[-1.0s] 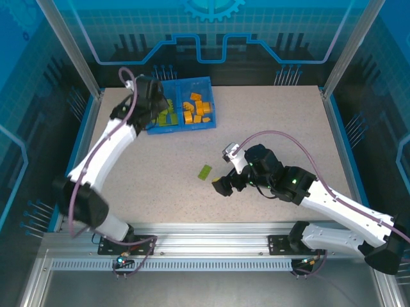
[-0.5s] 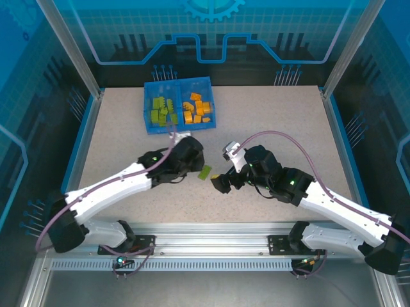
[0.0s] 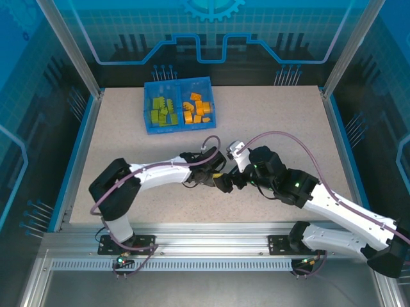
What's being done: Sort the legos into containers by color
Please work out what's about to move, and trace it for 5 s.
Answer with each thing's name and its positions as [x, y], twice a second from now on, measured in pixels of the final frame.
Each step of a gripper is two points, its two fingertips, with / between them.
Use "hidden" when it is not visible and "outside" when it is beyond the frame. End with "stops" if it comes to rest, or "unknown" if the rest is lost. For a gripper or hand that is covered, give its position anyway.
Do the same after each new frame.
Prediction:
robot's left gripper: [198, 173]/[211, 178] [199, 172]/[207, 175] [197, 169]/[203, 170] [171, 129]/[177, 128] [158, 95]/[163, 92] [164, 99]/[172, 92] [161, 101]/[168, 94] [149, 132]/[163, 129] [133, 155]/[156, 154] [127, 151]/[148, 148] [135, 143]/[156, 143]
robot's right gripper: [216, 174]/[234, 157] [218, 176]/[236, 159] [218, 176]/[236, 159] [218, 176]/[236, 159] [219, 176]/[237, 160] [220, 174]/[239, 157] [221, 171]/[241, 155] [257, 153]/[282, 149] [273, 150]/[297, 150] [267, 144]/[289, 142] [265, 142]/[287, 139]

